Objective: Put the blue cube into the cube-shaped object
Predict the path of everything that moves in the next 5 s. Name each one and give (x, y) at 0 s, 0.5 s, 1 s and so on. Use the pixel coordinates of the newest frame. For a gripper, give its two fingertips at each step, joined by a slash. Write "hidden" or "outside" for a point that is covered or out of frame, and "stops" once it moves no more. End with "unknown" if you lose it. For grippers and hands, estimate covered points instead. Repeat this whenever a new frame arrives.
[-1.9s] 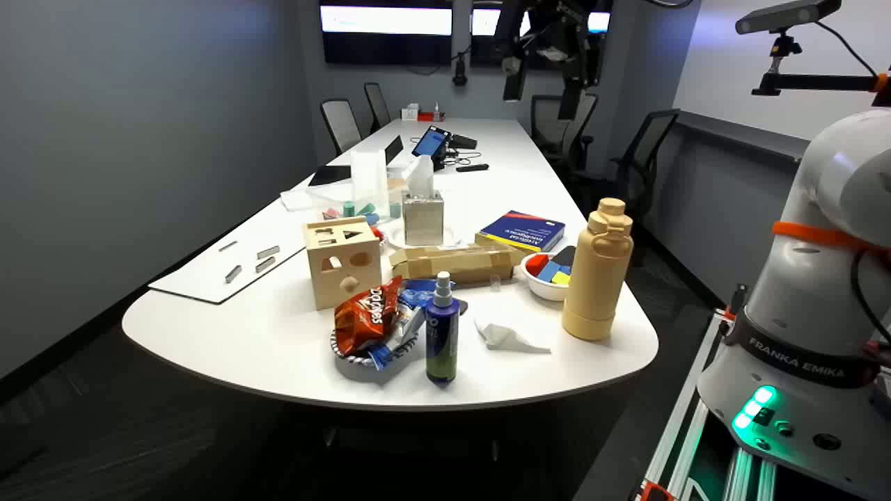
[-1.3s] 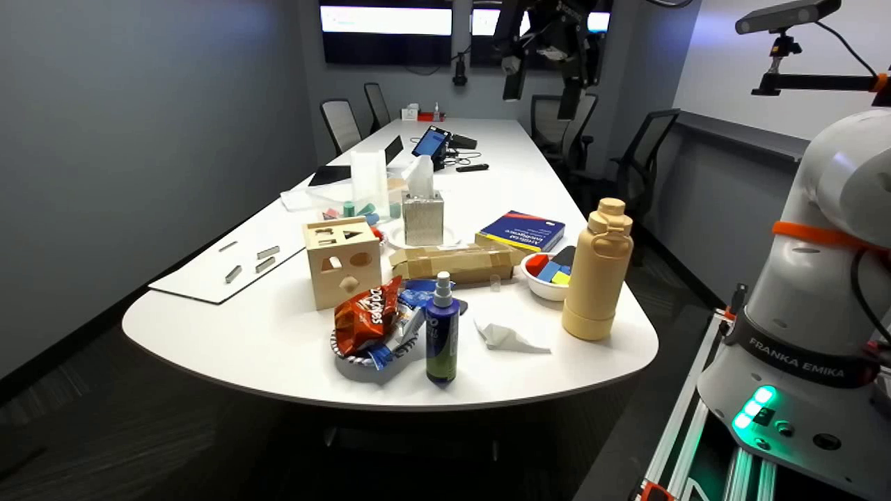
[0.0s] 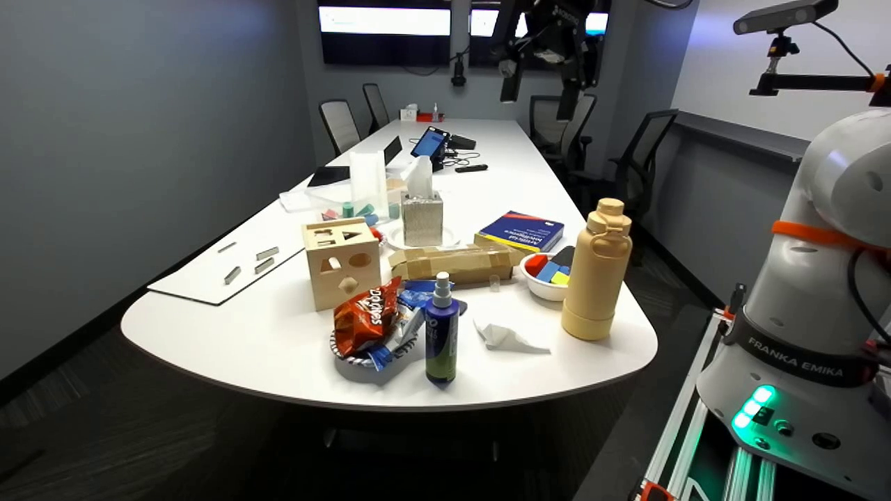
gripper: (563, 121)/(513, 105) (561, 127)/(510, 117) (563, 162)/(516, 157) (576, 189)/(531, 183) (587, 210)/(546, 201) (589, 231)/(549, 220) (587, 245)/(548, 233) (588, 248)/(550, 236) (592, 255)/(554, 244) (590, 264)/(553, 253) (585, 271)/(548, 261)

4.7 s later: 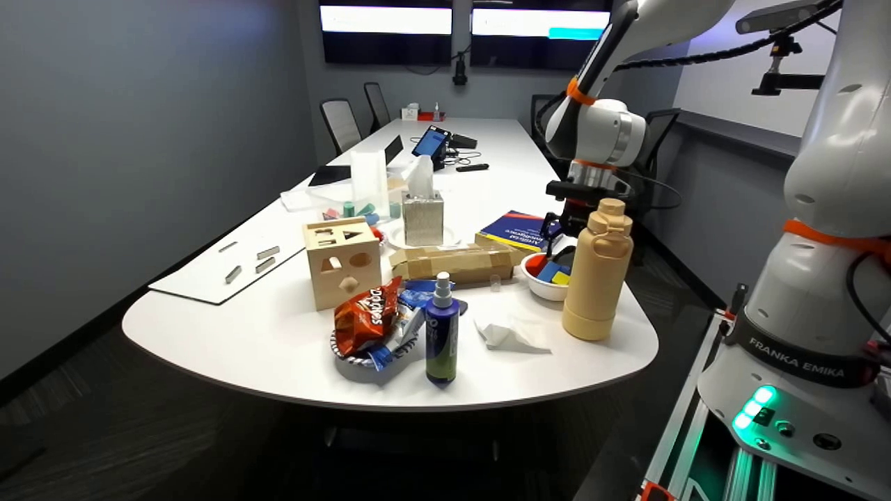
dark blue cube: (565, 259) hidden hidden hidden hidden hidden hidden hidden (535, 249) (522, 240) (506, 227)
white bowl: (553, 277) (553, 274) (554, 271) (554, 269) (551, 269) (548, 270) (543, 271) (538, 272) stops
gripper: (587, 268)/(550, 258) (584, 271)/(547, 262) (581, 275)/(551, 267) (578, 275)/(551, 267) (571, 274)/(550, 268) (568, 275)/(549, 270) (560, 273)/(542, 268) (550, 267)/(531, 262) (546, 258)/(527, 253) (537, 233)/(519, 228) (520, 222)/(502, 217)

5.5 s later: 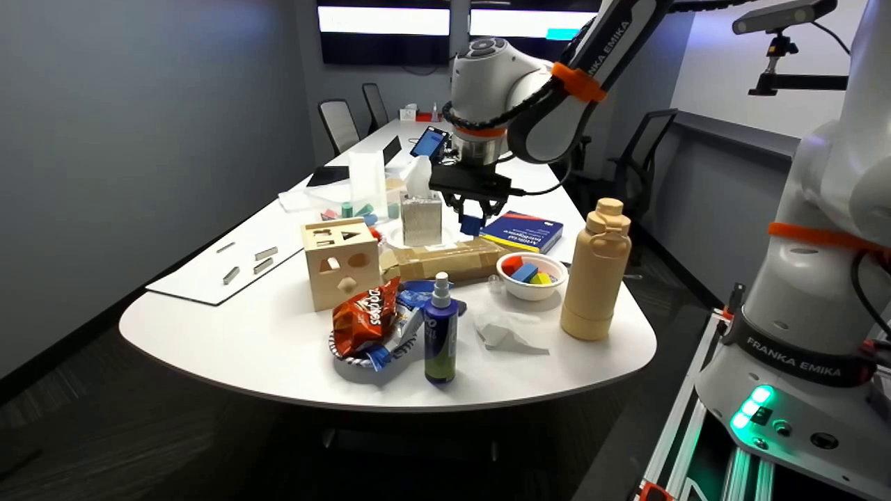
dark blue cube: (471, 225) (431, 220) (396, 217) (384, 221) (381, 219) (367, 200) (344, 200) (330, 206) (326, 212) (324, 217) (322, 222)
gripper: (484, 224)/(464, 220) (441, 218)/(420, 216) (407, 214)/(385, 212) (396, 219)/(374, 217) (393, 217)/(371, 215) (378, 197)/(356, 195) (358, 196)/(336, 194) (342, 201)/(320, 199) (334, 209)/(313, 207) (334, 215)/(314, 213) (333, 217)/(313, 215)

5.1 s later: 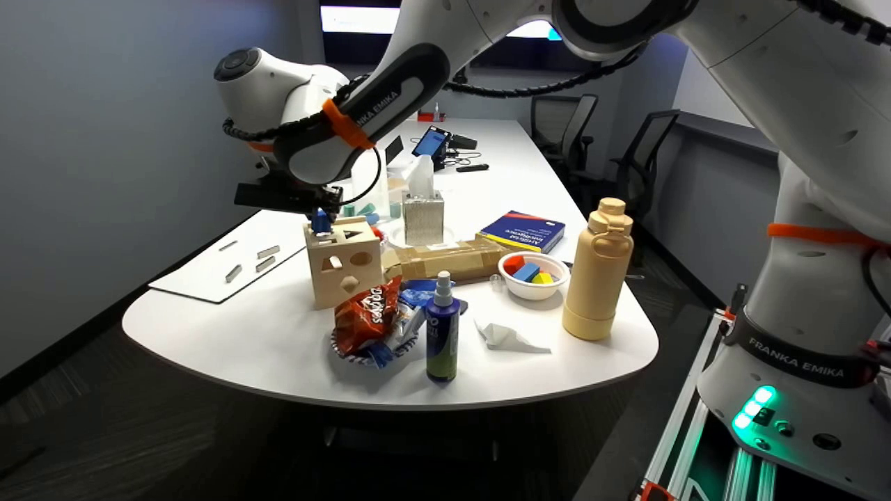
dark blue cube: (322, 223) (322, 224) (323, 224) (321, 224) (319, 225) (322, 226) (325, 227) (324, 226) (324, 228) (326, 232) (327, 264)

